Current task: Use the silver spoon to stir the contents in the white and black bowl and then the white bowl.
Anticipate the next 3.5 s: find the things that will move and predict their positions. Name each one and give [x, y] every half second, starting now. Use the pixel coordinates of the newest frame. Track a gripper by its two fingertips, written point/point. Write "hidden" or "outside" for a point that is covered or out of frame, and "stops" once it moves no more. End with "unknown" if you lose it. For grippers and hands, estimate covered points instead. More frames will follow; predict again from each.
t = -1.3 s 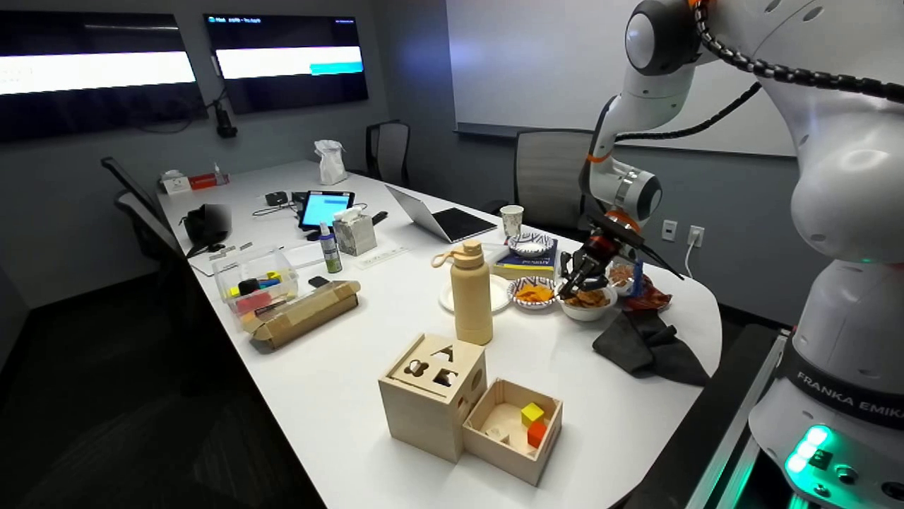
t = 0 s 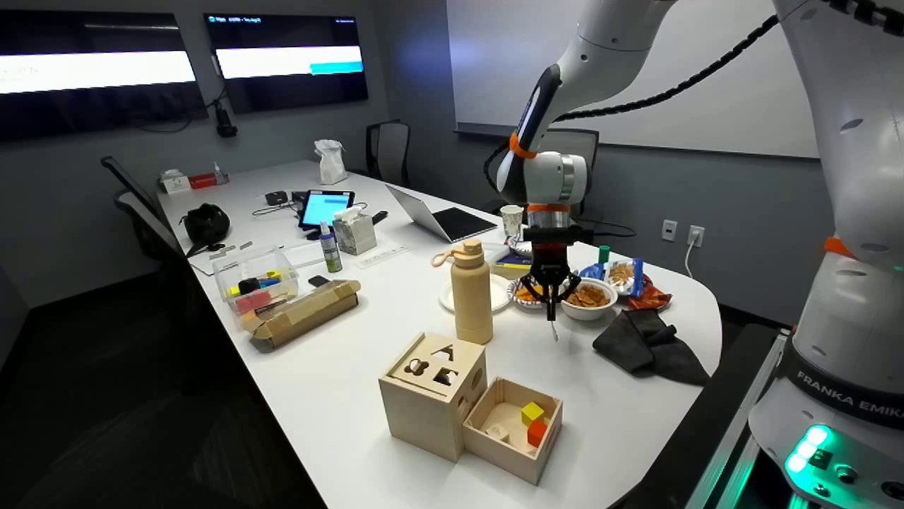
gripper: [553, 321]/[552, 321] [559, 329]/[557, 329] [556, 331]/[555, 331] [556, 324]/[554, 324] [553, 322]/[551, 322] [557, 318]/[555, 318] [567, 319]/[546, 320] [565, 312]/[533, 312]

